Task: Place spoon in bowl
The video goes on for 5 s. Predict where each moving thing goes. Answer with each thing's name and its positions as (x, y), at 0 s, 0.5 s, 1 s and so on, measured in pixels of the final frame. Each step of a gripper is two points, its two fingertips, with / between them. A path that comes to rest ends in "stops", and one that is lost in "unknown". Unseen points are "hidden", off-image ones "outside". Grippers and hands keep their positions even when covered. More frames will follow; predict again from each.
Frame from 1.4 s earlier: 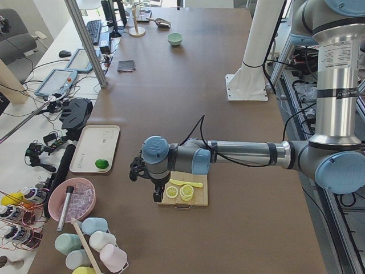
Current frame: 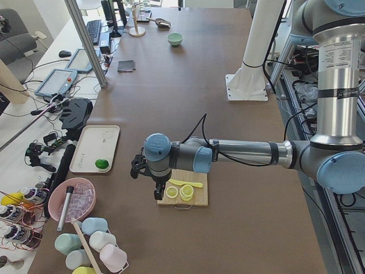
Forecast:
robot's left gripper: (161, 196)/(166, 176) (162, 195)/(166, 176) (161, 195)/(166, 176) (161, 196)/(166, 176) (162, 196)/(169, 177) (162, 194)/(169, 174) (165, 183)/(170, 165) (170, 173)/(174, 156) stops
robot's right gripper: (181, 13)/(182, 9) (180, 13)/(181, 9) (180, 13)/(180, 9) (180, 13)/(180, 9) (180, 13)/(180, 9) (179, 14)/(179, 10) (180, 18)/(179, 15) (177, 26)/(177, 23) (174, 33)/(174, 30) (175, 37)/(174, 34) (175, 38)/(174, 36)

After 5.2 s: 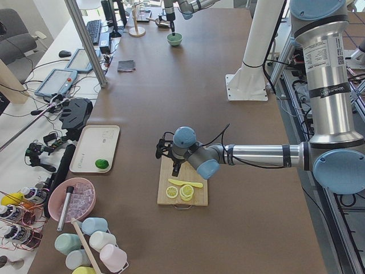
green bowl: (175, 39) (177, 49) (179, 60) (181, 69) (185, 73) (189, 77) (190, 79) stops
white spoon: hidden hidden hidden (184, 157) (184, 156) (184, 156) (182, 136) (181, 115) hidden hidden hidden
robot's left gripper: (174, 172)/(178, 156) (181, 172)/(185, 158) (178, 163)/(183, 152) (177, 160)/(182, 151) (179, 159)/(182, 152) (180, 156)/(181, 154) (180, 147)/(180, 146) (179, 117)/(179, 116) (188, 87)/(188, 86) (197, 75)/(197, 75) (195, 75)/(196, 74)
robot's right gripper: (175, 38)/(175, 37) (172, 42)/(172, 42) (176, 55)/(176, 55) (184, 67)/(184, 67) (188, 72)/(188, 72) (190, 74)/(190, 74) (192, 76)/(192, 76) (190, 75)/(190, 73) (184, 54)/(186, 51) (180, 43)/(181, 39) (180, 42)/(182, 38)

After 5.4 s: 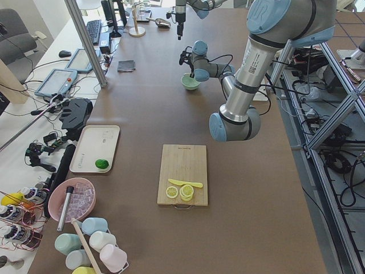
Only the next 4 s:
robot's left gripper: (193, 76)/(193, 75) (188, 80)/(191, 74) (174, 95)/(180, 84) (157, 127)/(165, 115) (152, 162)/(163, 148) (156, 186)/(166, 169) (160, 200)/(170, 183) (166, 200)/(174, 182) (170, 199)/(177, 181)
robot's right gripper: (180, 42)/(182, 38) (180, 41)/(182, 38) (177, 35)/(179, 31) (174, 20)/(173, 17) (175, 13)/(173, 10) stops

